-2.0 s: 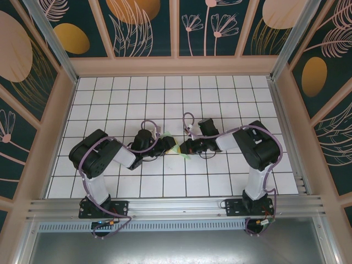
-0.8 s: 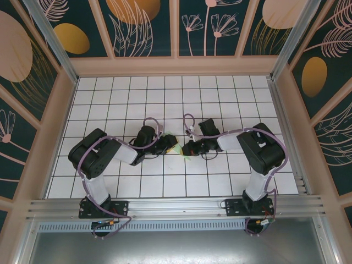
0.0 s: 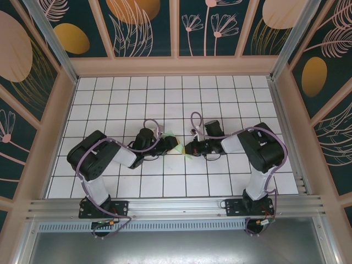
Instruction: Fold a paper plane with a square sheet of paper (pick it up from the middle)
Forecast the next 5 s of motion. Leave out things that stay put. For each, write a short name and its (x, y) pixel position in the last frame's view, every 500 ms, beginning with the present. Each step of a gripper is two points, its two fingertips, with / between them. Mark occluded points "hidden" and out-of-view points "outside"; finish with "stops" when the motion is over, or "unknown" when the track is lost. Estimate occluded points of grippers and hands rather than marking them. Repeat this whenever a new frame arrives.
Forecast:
robot's right gripper: (183, 152)/(183, 152) (183, 152)/(183, 152) (183, 152)/(184, 153) (185, 155)/(186, 155) (188, 157)/(189, 157) (189, 155)/(191, 156) (186, 154)/(189, 153) (186, 155)/(187, 155) (186, 154)/(186, 154) stops

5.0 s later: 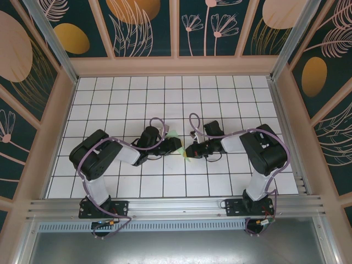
robot's right gripper: (184, 155)/(184, 155) (184, 155)/(184, 155) (185, 155)/(186, 155) (186, 151)/(187, 151) (184, 153)/(184, 153) (185, 154)/(185, 154) (188, 156)/(188, 156) (188, 158)/(188, 158) (188, 159)/(189, 159) (195, 163)/(195, 163) (186, 154)/(186, 154)

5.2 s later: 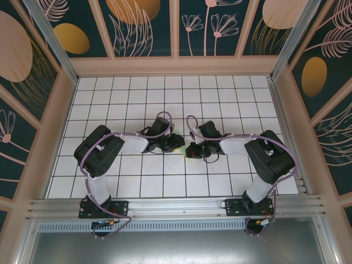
robot's left gripper: (180, 146)/(184, 144) (173, 137)/(179, 136) (169, 135)/(175, 134) (161, 127)/(166, 126) (179, 141)/(180, 141) (181, 146)/(181, 146) (178, 142)/(179, 142) (169, 131)/(169, 131) (158, 126)/(159, 126) (173, 136)/(174, 136) (174, 141)/(174, 140)

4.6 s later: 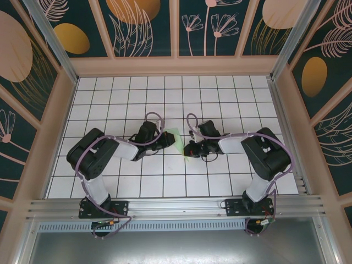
robot's left gripper: (174, 139)/(175, 138) (174, 140)/(174, 140) (174, 140)/(174, 140) (174, 139)/(175, 139) (173, 138)/(177, 136) (163, 137)/(175, 132) (167, 138)/(177, 134) (165, 141)/(172, 138) (163, 145)/(164, 145) (164, 146)/(164, 146) (166, 145)/(166, 145)
robot's right gripper: (183, 154)/(184, 154) (181, 146)/(181, 146) (177, 148)/(177, 148) (183, 156)/(183, 156) (189, 157)/(189, 156) (193, 139)/(203, 141) (195, 138)/(206, 140) (195, 138)/(205, 140) (194, 139)/(203, 141) (173, 146)/(180, 145) (173, 147)/(179, 146)

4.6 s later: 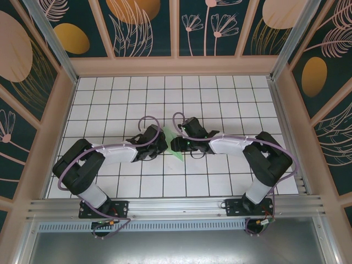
green paper plane: (172, 144) (172, 144) (172, 144) (172, 143) (174, 141) (182, 140) (191, 138) (191, 133) (191, 113) stops
robot's left gripper: (164, 146)/(165, 145) (166, 145)/(166, 145) (166, 145)/(166, 145) (166, 146)/(166, 145) (167, 145)/(167, 145) (154, 144)/(166, 136) (146, 146)/(160, 136) (144, 147)/(159, 136) (140, 145)/(155, 135) (136, 143)/(152, 133) (118, 116)/(136, 107)
robot's right gripper: (173, 146)/(180, 146) (173, 148)/(179, 147) (172, 150)/(180, 148) (171, 151)/(178, 149) (176, 149)/(179, 149) (186, 140)/(187, 140) (190, 143)/(192, 143) (191, 141)/(191, 141) (191, 118)/(191, 118) (190, 118)/(193, 118) (194, 95)/(206, 97)

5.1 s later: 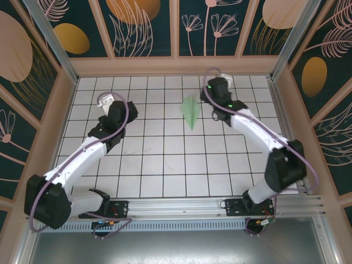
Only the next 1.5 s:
robot's left gripper: (110, 115)/(128, 106) (85, 137)/(104, 128) (89, 129)/(109, 123) (93, 123)/(113, 119)
robot's right gripper: (207, 90)/(221, 94) (248, 124)/(265, 133) (242, 117)/(260, 123) (240, 118)/(259, 122)

